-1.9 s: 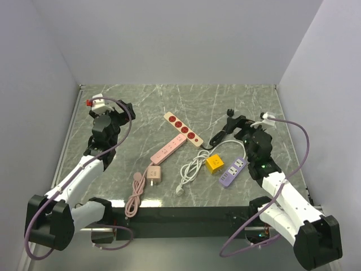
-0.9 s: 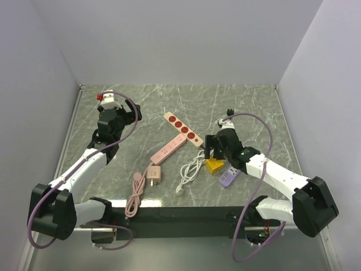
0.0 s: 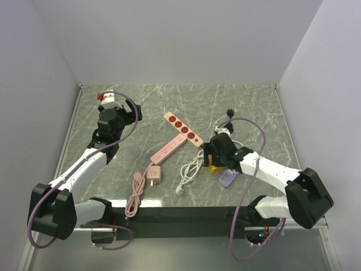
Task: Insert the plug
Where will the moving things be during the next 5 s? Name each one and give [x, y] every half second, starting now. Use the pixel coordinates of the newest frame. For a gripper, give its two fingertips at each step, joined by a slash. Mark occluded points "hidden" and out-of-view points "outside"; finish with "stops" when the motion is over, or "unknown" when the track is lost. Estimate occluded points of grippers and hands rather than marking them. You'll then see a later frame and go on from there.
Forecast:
yellow cube plug adapter: [215, 164] [218, 163] [201, 146] [190, 142] [184, 143] [186, 142] [188, 138] [189, 140] [189, 135] [184, 116] [182, 108]
robot's left gripper: [121, 110]/[139, 106] [121, 109]/[140, 106] [142, 106]/[158, 114] [171, 126]/[176, 144] [181, 132]/[183, 151] [184, 136]/[185, 150] [186, 135]/[187, 147] [186, 137]/[188, 148] [184, 135]/[187, 145] [178, 117]/[186, 120] [177, 113]/[184, 109]
robot's right gripper: [205, 162]/[221, 161] [211, 163]/[224, 162] [194, 145]/[206, 141] [184, 142]/[185, 131] [183, 149]/[181, 138] [183, 148]/[182, 137] [184, 142]/[186, 131] [185, 144]/[185, 132] [189, 127]/[197, 115] [190, 122]/[205, 116] [187, 122]/[203, 116]

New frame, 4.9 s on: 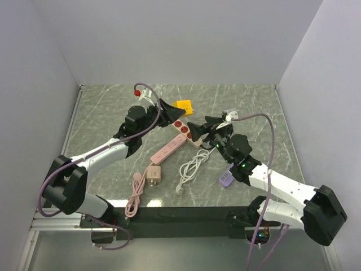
yellow cube plug adapter: [183, 108] [181, 107] [181, 107] [181, 106] [181, 105] [181, 106] [183, 110] [187, 115] [191, 112] [188, 126] [187, 133]
robot's left gripper: [177, 113]/[184, 111] [175, 115]/[181, 109] [176, 115]/[181, 109] [177, 115]/[181, 109] [178, 113]/[181, 108] [178, 113]/[182, 109] [176, 120]/[181, 114] [167, 132]/[175, 128] [159, 120]/[171, 132] [167, 121]/[175, 142] [180, 126]/[182, 148]
robot's right gripper: [188, 122]/[204, 116] [178, 123]/[194, 117] [172, 117]/[187, 112] [172, 113]/[186, 109] [173, 111]/[186, 107] [173, 112]/[187, 108] [173, 115]/[186, 112] [180, 120]/[192, 118] [187, 115]/[194, 113] [189, 128]/[188, 129] [190, 135]/[188, 138]

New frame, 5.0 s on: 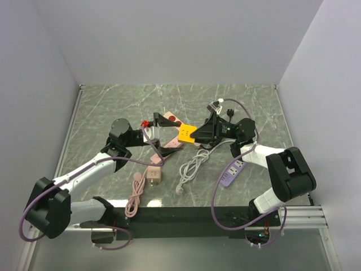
yellow cube plug adapter: [187, 134] [184, 138] [186, 139] [186, 142] [186, 146] [186, 149] [185, 153] [184, 154] [184, 152] [189, 146] [198, 142]
robot's left gripper: [181, 126]/[183, 148] [188, 129]/[188, 150] [189, 134]/[188, 150] [189, 137]/[187, 152] [188, 143]/[185, 157] [191, 144]/[186, 157] [191, 152]/[183, 163] [191, 152]/[183, 163] [190, 151]/[183, 162] [193, 145]/[185, 156] [192, 130]/[182, 147]
robot's right gripper: [190, 135]/[187, 139] [187, 137]/[185, 144] [189, 140]/[186, 144] [188, 143]/[187, 145] [189, 146]/[192, 143] [199, 145]/[208, 134] [187, 149]/[197, 134] [179, 155]/[189, 139] [180, 157]/[188, 146] [184, 151]/[193, 140] [193, 144]/[204, 134]

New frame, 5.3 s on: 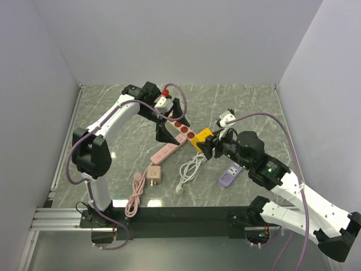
yellow cube plug adapter: [204, 139] [200, 135] [190, 132] [182, 131] [180, 132] [180, 133] stops
robot's left gripper: [189, 126]/[180, 143] [184, 103]/[191, 120] [147, 115]/[165, 119] [144, 129]/[161, 131] [151, 139]/[167, 143] [154, 143]/[170, 148] [155, 145]/[170, 149] stops
robot's right gripper: [197, 142]/[209, 134] [196, 135]/[208, 129] [186, 132]/[197, 127] [177, 132]/[187, 126] [175, 133]/[184, 127] [176, 136]/[185, 129] [176, 134]/[185, 128] [176, 135]/[185, 128] stops

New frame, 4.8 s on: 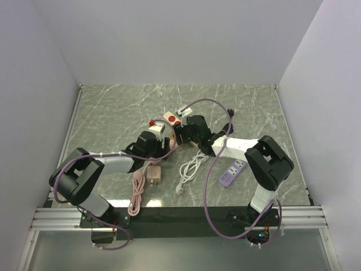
robot's left gripper: [156, 146]/[169, 150] [158, 146]/[168, 149] [158, 145]/[166, 147] [157, 144]/[165, 146] [156, 143]/[164, 145] stops
robot's right gripper: [174, 137]/[184, 130] [174, 137]/[184, 131] [173, 138]/[184, 133] [173, 138]/[184, 133] [172, 138]/[183, 133] [172, 139]/[184, 135] [171, 139]/[183, 136] [171, 142]/[183, 139] [171, 142]/[183, 140] [171, 142]/[183, 139] [168, 149]/[184, 144]

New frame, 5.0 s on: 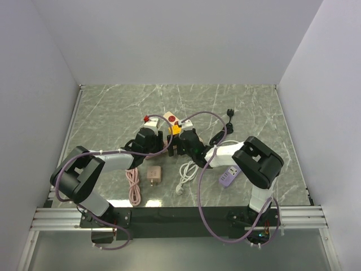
robot's right gripper: [168, 148]/[184, 144] [175, 158]/[191, 152] [184, 149]/[200, 143] [172, 131]/[188, 126] [170, 134]/[185, 128] [170, 135]/[181, 130] [170, 136]/[181, 131] [172, 139]/[183, 134] [170, 139]/[182, 134] [171, 140]/[183, 136] [170, 141]/[182, 137]

